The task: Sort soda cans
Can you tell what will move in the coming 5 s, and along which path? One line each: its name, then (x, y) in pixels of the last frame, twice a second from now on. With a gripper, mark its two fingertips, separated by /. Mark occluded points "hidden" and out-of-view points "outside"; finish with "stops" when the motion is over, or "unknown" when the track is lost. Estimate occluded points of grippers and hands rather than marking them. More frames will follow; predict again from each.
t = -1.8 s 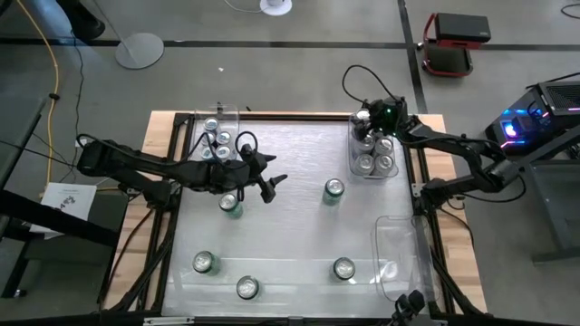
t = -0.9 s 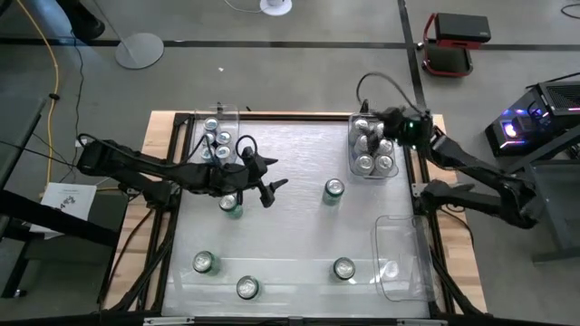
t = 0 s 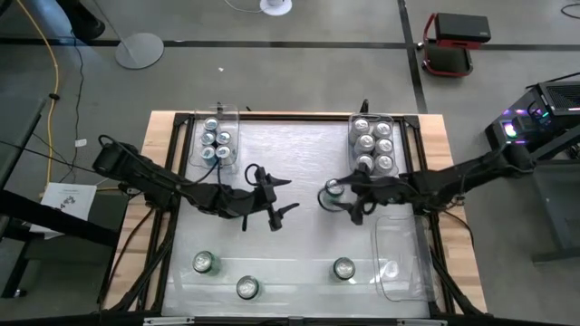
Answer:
green soda can: (333, 192) (333, 192) (333, 192) (344, 203) (361, 216) (392, 236) (388, 233) stops
robot's left gripper: (292, 182)/(298, 202) (291, 180)/(298, 201) (291, 180)/(298, 201) (291, 180)/(298, 201) (291, 183)/(297, 203) (291, 185)/(297, 205) (291, 185)/(298, 205) (292, 184)/(299, 204) (292, 184)/(298, 204) (292, 184)/(298, 205) (302, 206)/(301, 228)
robot's right gripper: (332, 203)/(335, 183) (328, 194)/(332, 175) (326, 196)/(330, 179) (324, 193)/(328, 177) (354, 229)/(355, 210) (386, 243)/(392, 226) (381, 238)/(388, 222) (379, 235)/(386, 220) (388, 232)/(401, 212) (352, 263)/(358, 237) (341, 280)/(342, 253)

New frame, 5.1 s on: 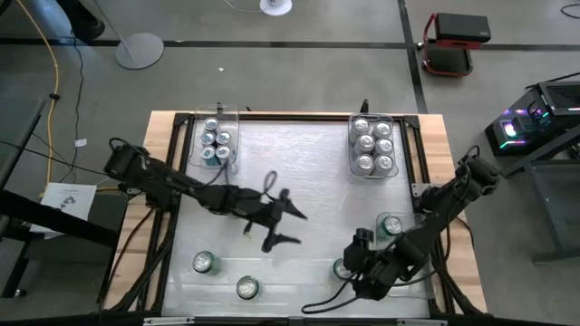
green soda can: (343, 269) (343, 269) (343, 269) (342, 264) (342, 266) (340, 264) (341, 254) (341, 254) (341, 252) (352, 250) (402, 246)
robot's left gripper: (306, 218)/(301, 239) (333, 240)/(321, 257) (346, 258)/(330, 270) (341, 256)/(328, 268) (325, 257)/(312, 272) (339, 248)/(325, 262) (324, 255)/(312, 269) (312, 245)/(301, 261) (307, 239)/(297, 258) (305, 233)/(299, 253) (306, 232)/(300, 253)
robot's right gripper: (343, 278)/(344, 251) (346, 280)/(348, 254) (348, 279)/(352, 253) (353, 263)/(360, 239) (351, 265)/(357, 239) (346, 270)/(352, 244) (355, 255)/(362, 231) (341, 264)/(345, 238) (338, 264)/(339, 243) (345, 258)/(347, 238) (399, 263)/(406, 245)

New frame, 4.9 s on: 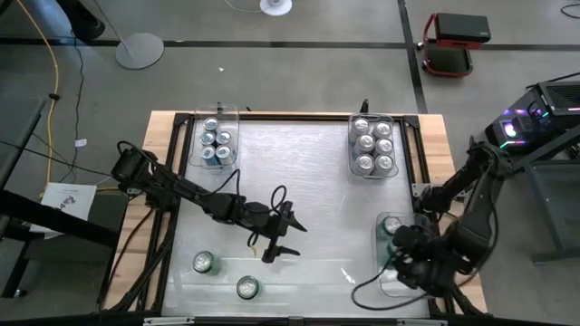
green soda can: (401, 247) (407, 241) (414, 234) (415, 230) (417, 226) stops
robot's left gripper: (306, 232)/(300, 253) (307, 232)/(300, 253) (308, 231)/(302, 252) (308, 231)/(302, 252) (308, 231)/(302, 252) (308, 231)/(302, 252) (308, 231)/(302, 252) (308, 231)/(302, 252) (308, 231)/(302, 252) (292, 219)/(289, 240) (240, 219)/(240, 242)
robot's right gripper: (390, 262)/(396, 244) (411, 255)/(422, 240) (406, 240)/(416, 226) (407, 236)/(417, 220) (412, 233)/(424, 216) (410, 234)/(422, 217) (410, 232)/(422, 216) (411, 234)/(423, 218) (414, 232)/(426, 214) (393, 239)/(403, 220) (306, 271)/(304, 245)

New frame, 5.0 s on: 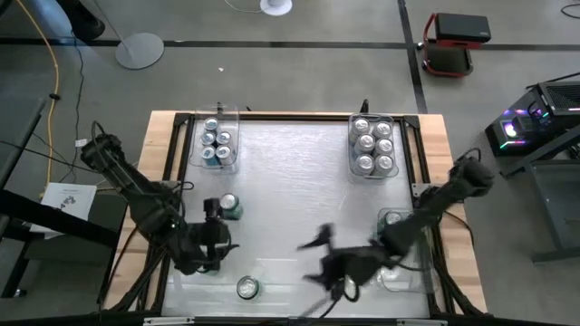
green soda can: (248, 288) (248, 288) (248, 288) (248, 288) (251, 285) (256, 291) (261, 292) (264, 293) (261, 292) stops
robot's left gripper: (240, 219)/(240, 242) (239, 253)/(239, 276) (236, 285)/(235, 308) (243, 277)/(242, 300) (249, 273)/(246, 296) (259, 280)/(252, 302) (264, 279)/(257, 298) (257, 283)/(253, 296) (245, 286)/(241, 299) (247, 285)/(244, 298) (244, 288)/(240, 301)
robot's right gripper: (306, 271)/(304, 245) (273, 274)/(263, 250) (273, 278)/(266, 253) (274, 281)/(270, 255) (277, 285)/(275, 258) (284, 293)/(283, 265) (286, 297)/(286, 269) (279, 285)/(278, 259) (271, 297)/(263, 272) (257, 304)/(249, 280) (255, 307)/(247, 283)

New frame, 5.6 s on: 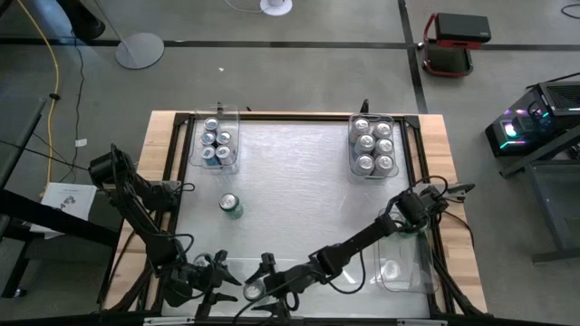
green soda can: (256, 290) (257, 290) (258, 291) (297, 273) (336, 256) (371, 256) (390, 253) (388, 246) (385, 239) (383, 244) (384, 245)
robot's left gripper: (241, 287)/(237, 299) (241, 287)/(238, 299) (242, 285)/(239, 297) (243, 283)/(240, 296) (244, 279)/(242, 292) (245, 277)/(243, 290) (247, 275)/(245, 288) stops
robot's right gripper: (253, 310)/(246, 285) (253, 307)/(248, 282) (254, 304)/(249, 280) (250, 288)/(251, 267) (318, 260)/(329, 240) (367, 261)/(376, 242) (383, 250)/(394, 234) (376, 241)/(385, 226) (374, 243)/(384, 226) (372, 252)/(380, 233) (370, 246)/(379, 228)

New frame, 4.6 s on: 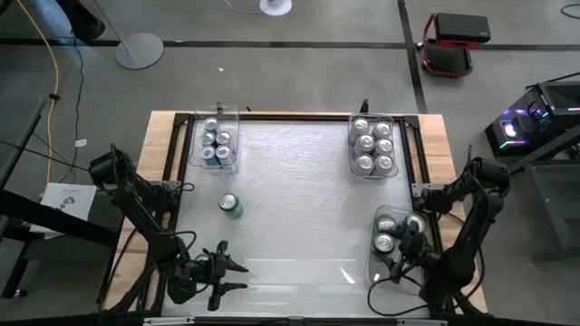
robot's right gripper: (372, 251)/(380, 232) (370, 246)/(380, 228) (370, 245)/(380, 226) (378, 250)/(390, 230) (394, 259)/(413, 247) (390, 248)/(411, 242) (389, 249)/(410, 241) (385, 250)/(406, 242) (390, 249)/(411, 240) (389, 254)/(409, 244) (389, 253)/(405, 244)

